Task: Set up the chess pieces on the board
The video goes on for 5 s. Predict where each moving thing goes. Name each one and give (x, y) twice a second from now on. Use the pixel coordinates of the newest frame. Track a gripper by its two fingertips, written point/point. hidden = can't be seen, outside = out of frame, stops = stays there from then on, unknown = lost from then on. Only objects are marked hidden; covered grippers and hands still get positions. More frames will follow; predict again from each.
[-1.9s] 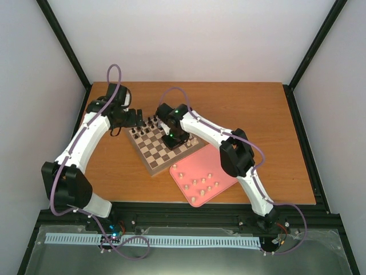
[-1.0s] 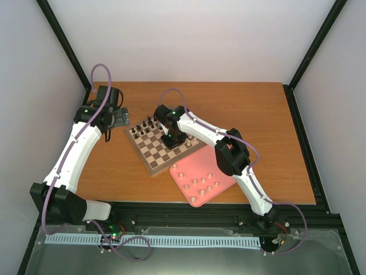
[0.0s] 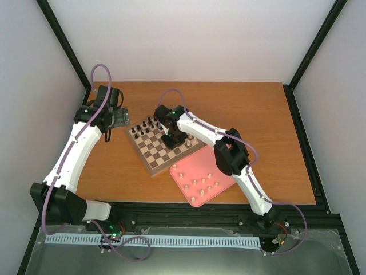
robot's right gripper: (171, 149)/(176, 146) (169, 145)/(176, 141) (192, 150)/(202, 146) (207, 173)/(216, 170) (208, 177)/(215, 175) (208, 178)/(213, 176) (208, 170)/(210, 169) (177, 143)/(179, 142) (167, 150)/(169, 149) stops

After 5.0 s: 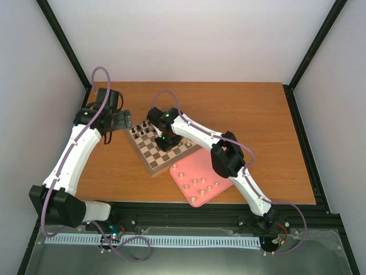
robot's right gripper: (166, 150)/(168, 149) (167, 150)/(169, 149) (168, 150)/(170, 149) (168, 152)/(171, 149) (163, 144)/(170, 140) (196, 148)/(206, 144) (213, 177)/(221, 174) (214, 184)/(221, 183) (213, 185)/(220, 184) (216, 185)/(218, 185) (204, 159)/(206, 158)

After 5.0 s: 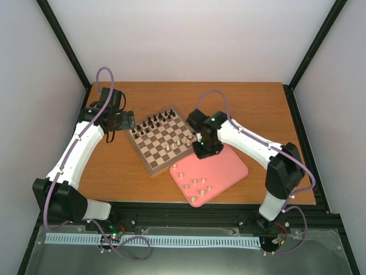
robot's left gripper: (108, 124)/(131, 121) (101, 121)/(125, 117) (100, 119)/(124, 115) (100, 119)/(124, 115) (100, 119)/(124, 115) (101, 119)/(125, 115) (101, 120)/(126, 116) (102, 120)/(126, 117) (103, 121)/(127, 117) (105, 122)/(129, 119) (105, 123)/(129, 120)
robot's right gripper: (202, 157)/(204, 156) (169, 148)/(170, 147) (161, 156)/(162, 155) (162, 154)/(163, 153) (162, 155)/(164, 154) (162, 153)/(164, 152) (161, 154)/(164, 152) (158, 148)/(164, 144) (188, 157)/(196, 153) (203, 176)/(210, 173) (200, 180)/(207, 177)

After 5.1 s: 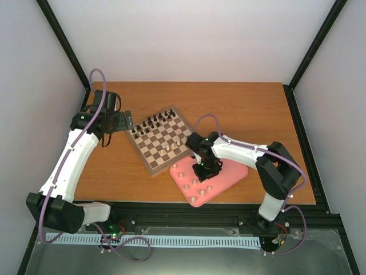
robot's right gripper: (200, 181)/(207, 178) (201, 182)/(207, 180) (203, 182)/(205, 181) (193, 160)/(194, 160) (162, 152)/(163, 151) (157, 157)/(159, 156) (156, 158)/(157, 157) (157, 156)/(158, 155) stops

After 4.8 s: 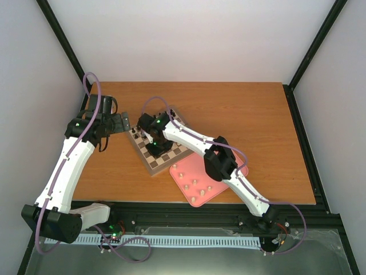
robot's left gripper: (102, 124)/(126, 121) (102, 124)/(126, 121) (103, 125)/(127, 121) (104, 126)/(127, 122) (104, 126)/(128, 123) (104, 127)/(128, 123) (104, 127)/(128, 123) (105, 127)/(128, 123) (102, 118)/(126, 114) (96, 112)/(121, 108) (97, 110)/(122, 105)
robot's right gripper: (156, 157)/(160, 155) (154, 152)/(160, 149) (185, 160)/(193, 156) (207, 182)/(215, 178) (206, 188)/(214, 185) (206, 191)/(213, 188) (207, 190)/(211, 189) (200, 171)/(202, 170) (165, 151)/(167, 150) (152, 159)/(154, 159) (151, 163)/(152, 162)

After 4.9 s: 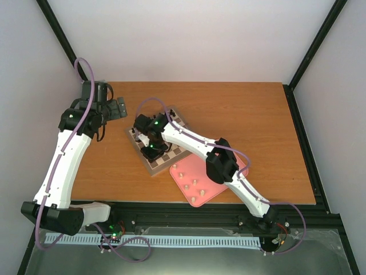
robot's left gripper: (96, 110)/(122, 105) (98, 110)/(123, 105) (98, 110)/(123, 106) (98, 111)/(123, 106) (98, 111)/(123, 107) (99, 112)/(124, 108) (99, 113)/(124, 109) (99, 113)/(124, 109) (102, 114)/(126, 110) (103, 115)/(128, 112) (104, 117)/(128, 114)
robot's right gripper: (150, 162)/(152, 161) (152, 161)/(153, 160) (151, 160)/(153, 159) (150, 160)/(153, 158) (148, 160)/(152, 158) (148, 160)/(151, 158) (146, 159)/(151, 155) (149, 142)/(157, 136) (184, 158)/(195, 151) (184, 166)/(193, 160) (190, 178)/(199, 172)

